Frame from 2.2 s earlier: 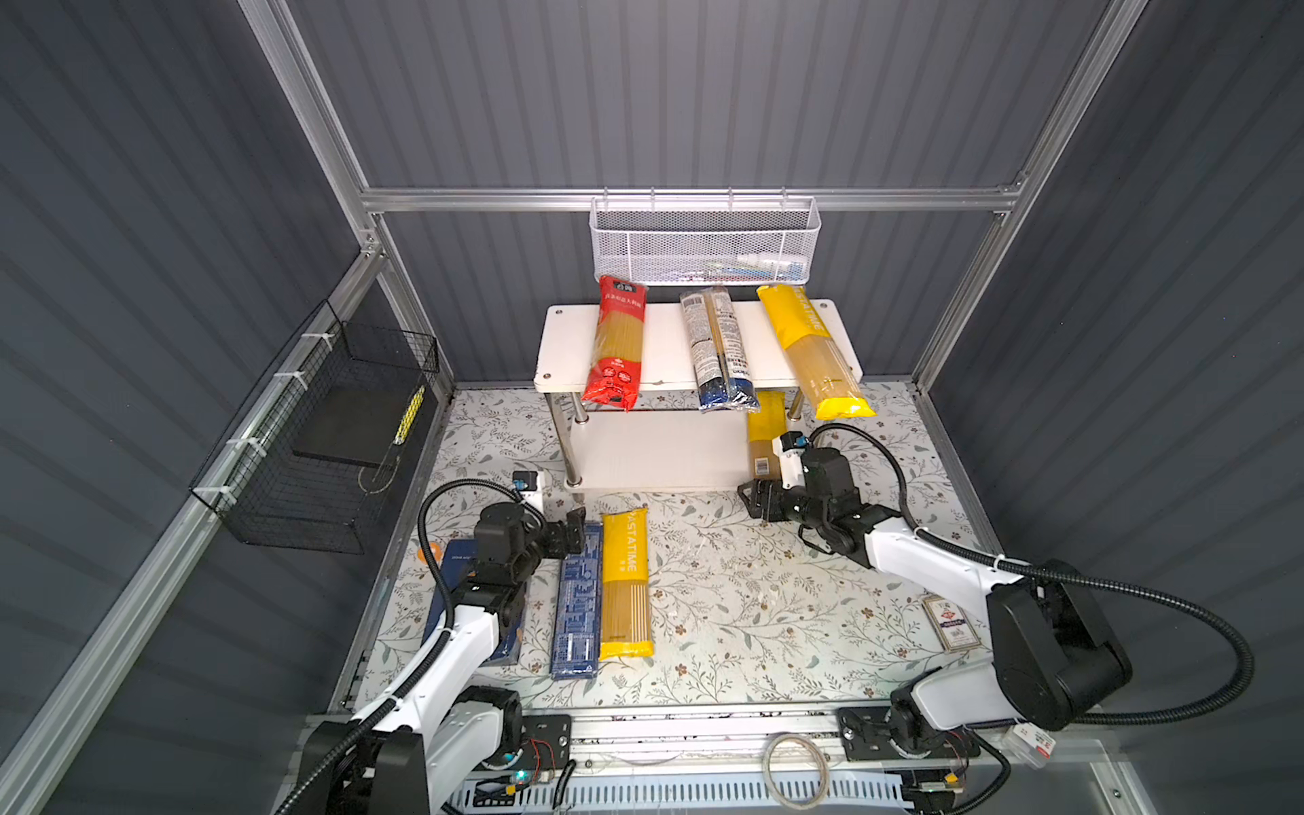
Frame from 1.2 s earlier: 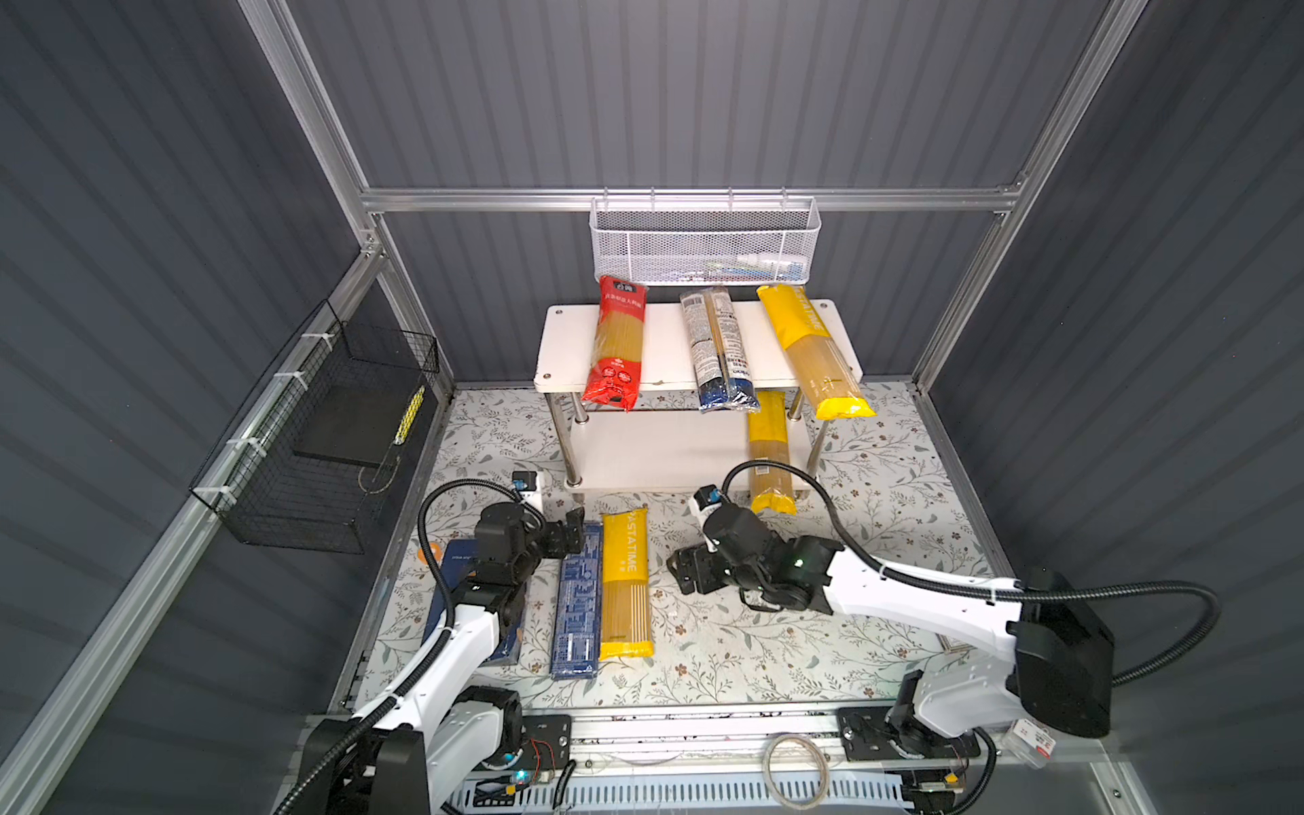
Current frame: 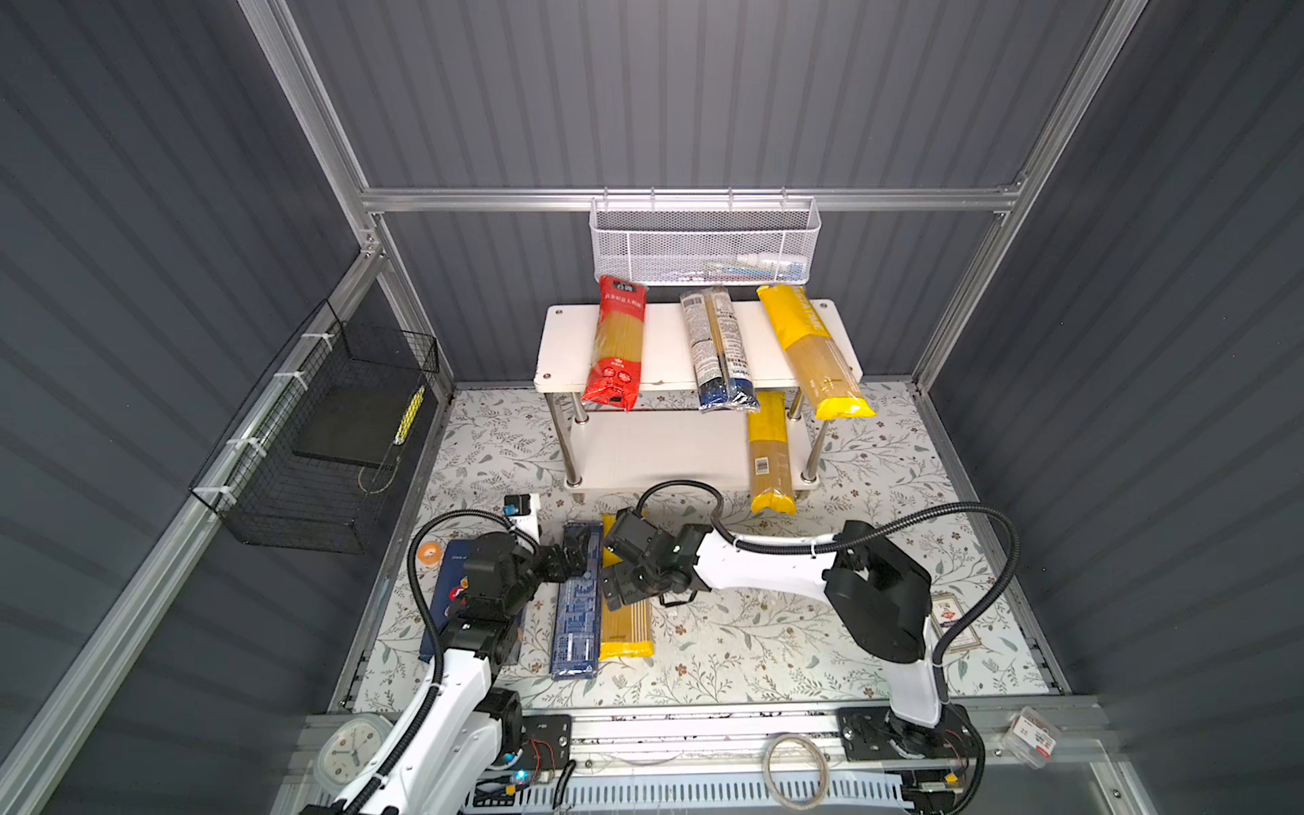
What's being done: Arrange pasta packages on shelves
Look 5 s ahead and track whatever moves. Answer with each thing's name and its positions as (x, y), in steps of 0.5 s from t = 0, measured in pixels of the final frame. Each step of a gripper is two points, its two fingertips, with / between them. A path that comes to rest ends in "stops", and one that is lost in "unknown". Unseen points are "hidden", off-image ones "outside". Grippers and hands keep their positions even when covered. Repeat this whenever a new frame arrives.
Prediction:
yellow spaghetti bag: (626, 583) (628, 583) (631, 583) (641, 583) (652, 583) (656, 583) (657, 583) (662, 583) (673, 581) (688, 570) (702, 550)
right gripper: (603, 575)/(611, 607) (604, 576)/(621, 603) (605, 578)/(630, 600) (615, 587)/(639, 610) (627, 597)/(648, 624) (629, 597)/(648, 627) (632, 594)/(651, 623) (645, 590)/(664, 618) (663, 584)/(679, 611) (680, 571)/(692, 600) (694, 553)/(706, 583)

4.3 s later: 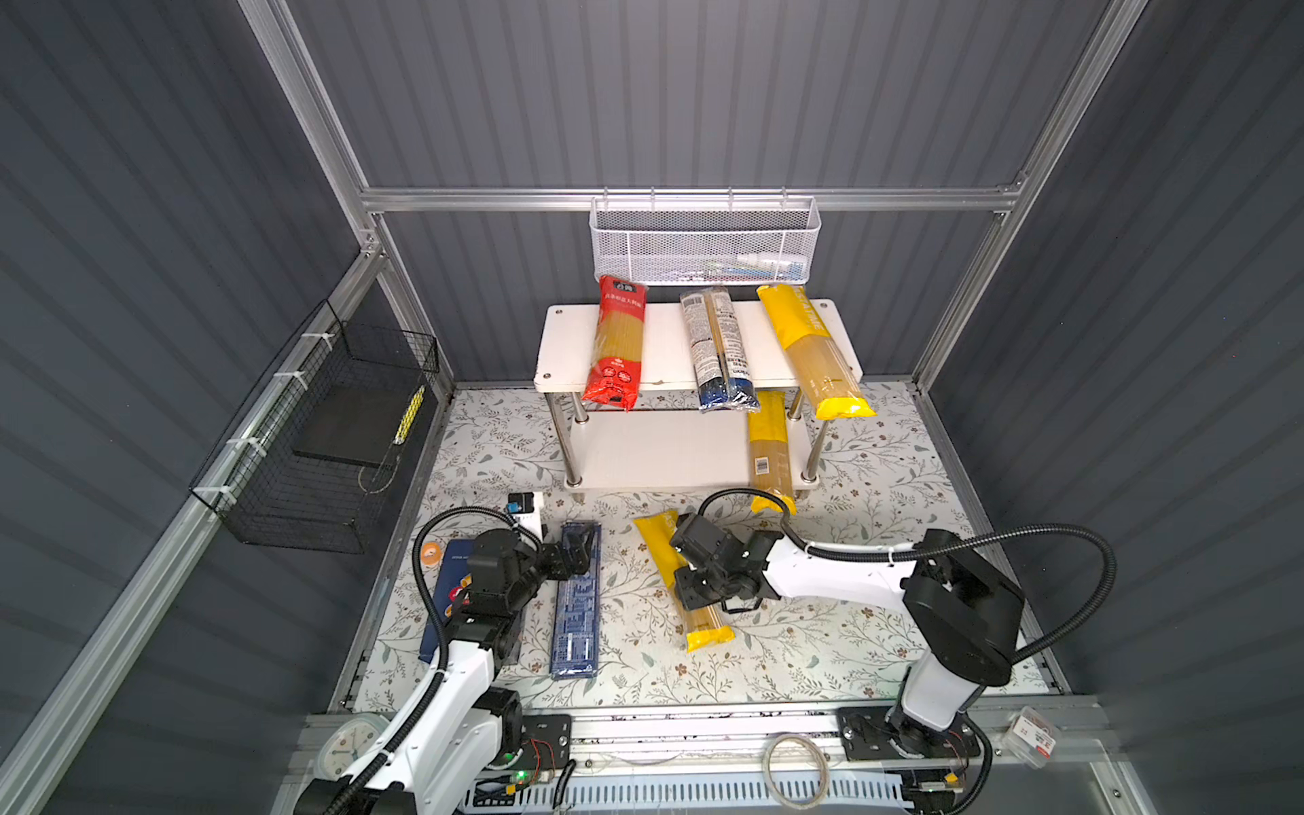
yellow spaghetti bag: (683, 579) (697, 558) (711, 538) (720, 516) (722, 491) (722, 471) (716, 471) stops
right gripper: (674, 579)/(687, 607) (689, 561)/(701, 590) (703, 543)/(715, 573) (712, 522)/(723, 552) (715, 497)/(723, 526) (715, 474)/(721, 503) (705, 461)/(710, 489) (695, 448)/(699, 475) (683, 511)/(695, 541) (678, 554)/(695, 583) (670, 551)/(688, 579)

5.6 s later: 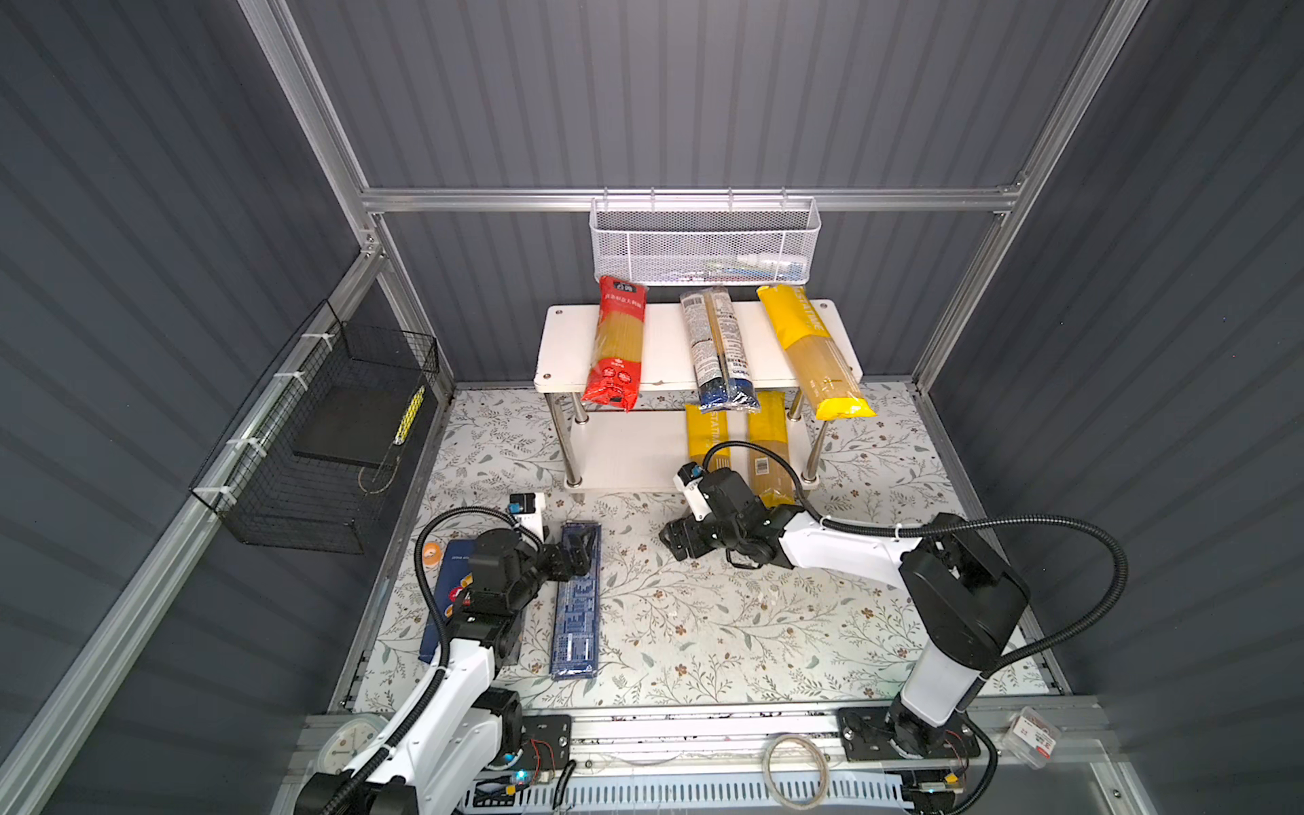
narrow blue spaghetti box: (577, 599) (577, 599) (577, 599) (577, 599) (588, 596) (620, 586) (647, 582) stops
left gripper: (593, 532)/(589, 568) (593, 527)/(589, 561) (592, 544)/(591, 578) (594, 560)/(597, 594) (612, 568)/(619, 603) (636, 562)/(644, 597) (631, 538)/(638, 572) (614, 525)/(620, 559) (598, 522)/(602, 555) (591, 522)/(592, 556) (588, 522)/(588, 556)
right gripper: (660, 534)/(678, 560) (652, 547)/(674, 576) (675, 564)/(703, 596) (695, 576)/(725, 611) (700, 577)/(728, 613) (694, 587)/(722, 621) (685, 594)/(709, 629) (660, 607)/(683, 640) (641, 615)/(665, 645) stops

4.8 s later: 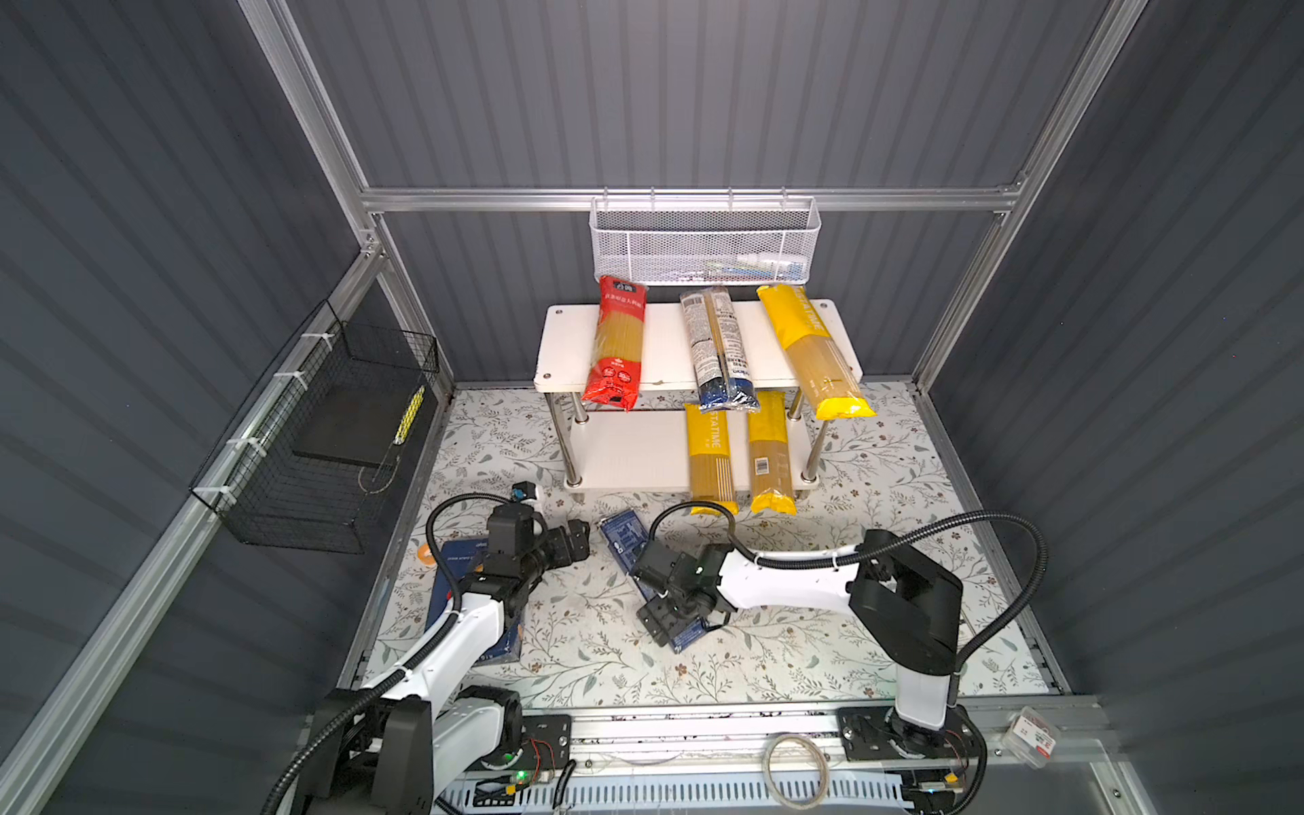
narrow blue spaghetti box: (652, 579) (654, 579) (657, 577) (659, 568) (667, 539) (673, 501) (669, 469) (660, 460) stops
left gripper: (587, 522)/(587, 556) (590, 523)/(589, 556) (591, 524)/(589, 558) (591, 524)/(589, 558) (592, 524)/(590, 558) (593, 524)/(591, 559) (595, 525)/(593, 560) (595, 526)/(593, 560) (597, 526)/(594, 560) (617, 520)/(611, 556) (654, 487)/(648, 522)
right gripper: (638, 613)/(662, 644) (648, 606)/(669, 634) (658, 604)/(675, 630) (668, 595)/(685, 626) (673, 568)/(687, 600) (671, 530)/(680, 563) (662, 496)/(667, 529) (657, 478)/(660, 508) (650, 465)/(653, 494) (656, 513)/(660, 548) (697, 552)/(707, 591)

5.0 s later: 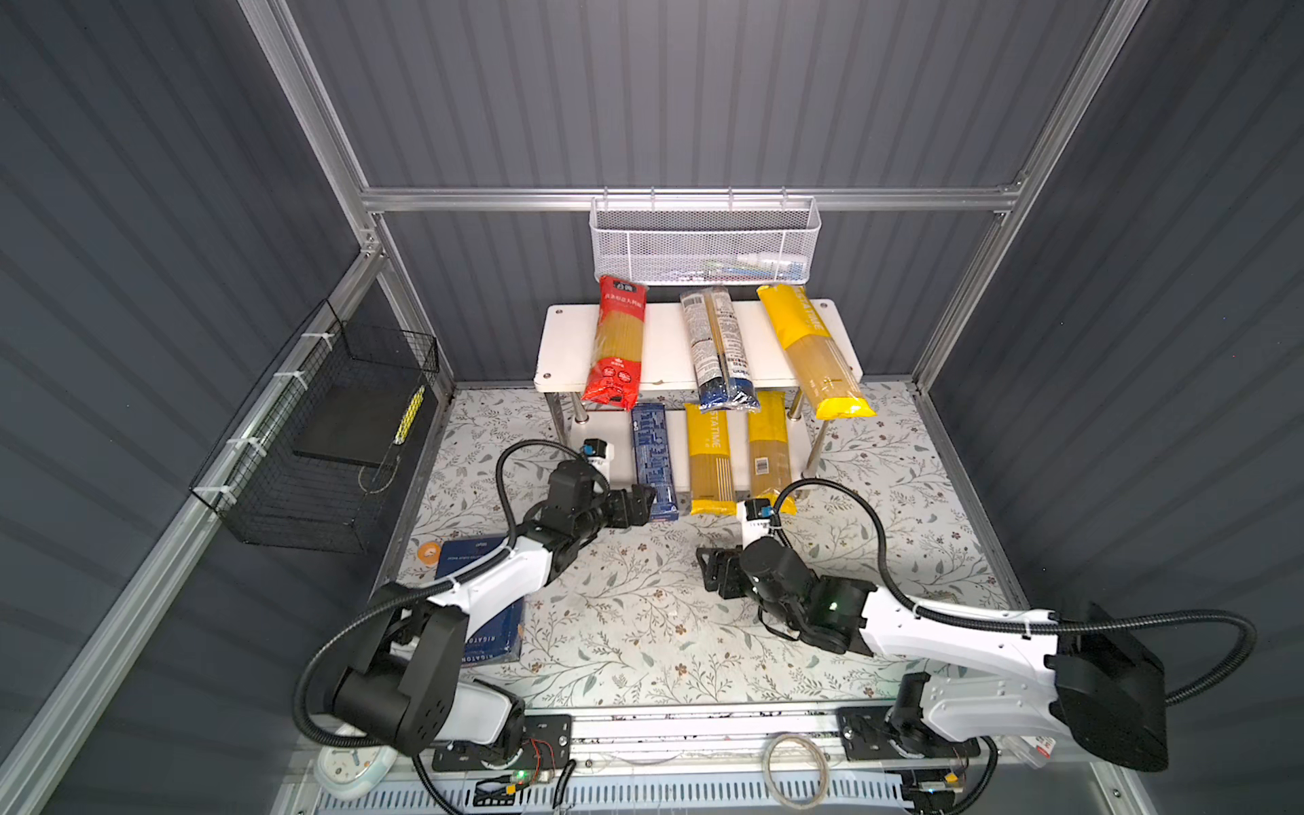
wide blue Barilla pasta box: (475, 599) (475, 599) (475, 599) (475, 599) (475, 599) (475, 599) (475, 599) (475, 600) (474, 599) (475, 589) (501, 591)
left gripper: (654, 487)/(648, 522) (672, 458)/(670, 491) (678, 454)/(674, 487) (683, 450)/(678, 483) (656, 460)/(654, 497) (607, 508)/(605, 543) (553, 521)/(559, 552) (515, 519)/(524, 548) (495, 519)/(508, 545) (487, 507)/(507, 534) (530, 518)/(550, 542)
right gripper: (697, 552)/(707, 591) (738, 558)/(748, 601) (742, 560)/(752, 603) (740, 564)/(750, 605) (727, 568)/(742, 611) (710, 577)/(730, 618) (696, 584)/(721, 623) (691, 587)/(719, 625) (688, 591)/(719, 627) (685, 591)/(717, 626) (678, 589)/(709, 621)

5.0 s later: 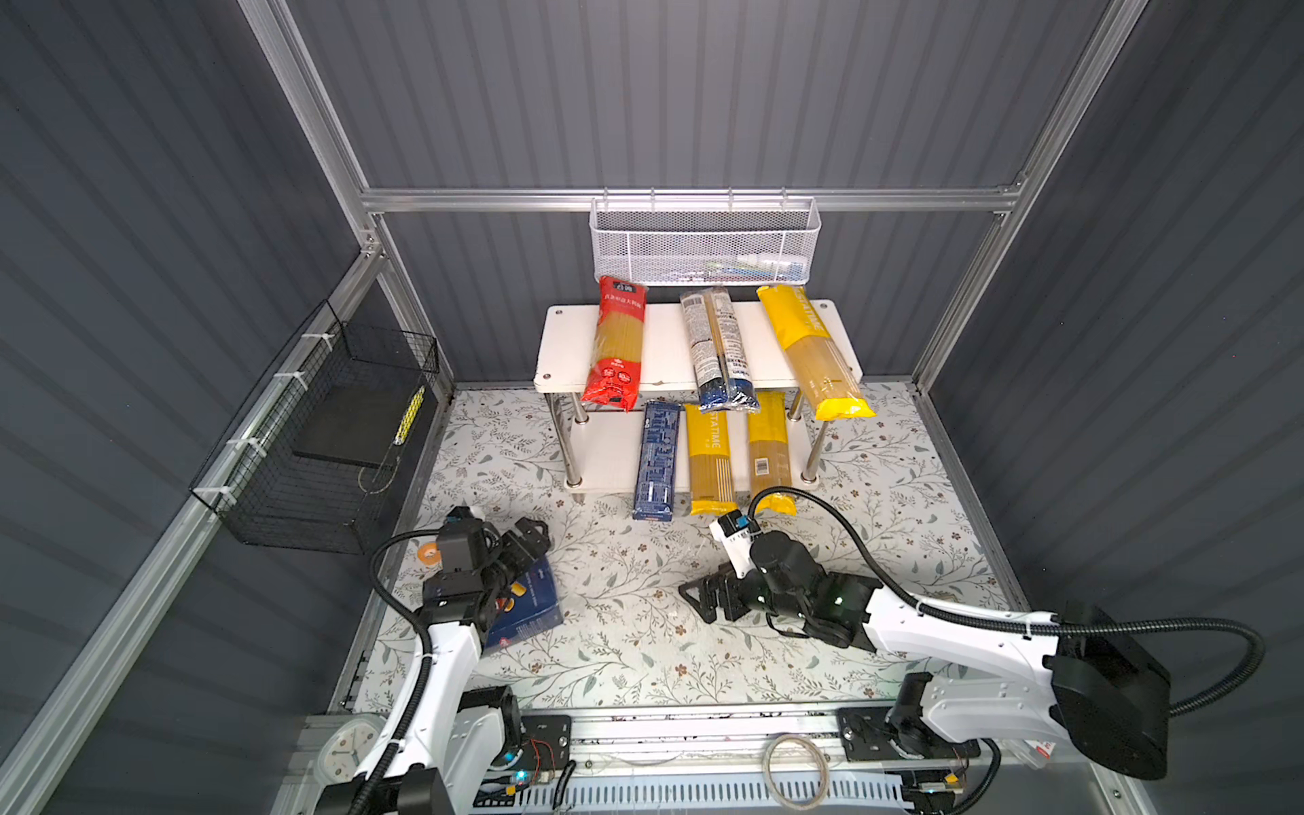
wide blue Barilla pasta box: (501, 591) (511, 589) (511, 589) (511, 589) (517, 586) (526, 583) (536, 579) (540, 577) (546, 568) (555, 566) (566, 566)
left gripper: (530, 518)/(550, 542) (546, 503)/(566, 536) (531, 508)/(552, 538) (515, 513)/(538, 541) (511, 521)/(533, 548) (514, 531)/(534, 558) (518, 540)/(536, 568) (524, 544)/(538, 573) (532, 538)/(546, 566) (543, 550)/(553, 575) (528, 550)/(542, 581)
right gripper: (678, 589)/(709, 621) (674, 589)/(705, 621) (668, 591)/(701, 622) (661, 594)/(696, 623) (640, 590)/(676, 617) (610, 582)/(645, 606) (581, 575)/(613, 595) (562, 577)/(591, 593) (564, 562)/(585, 591) (571, 569)/(590, 598) (577, 581)/(599, 607)

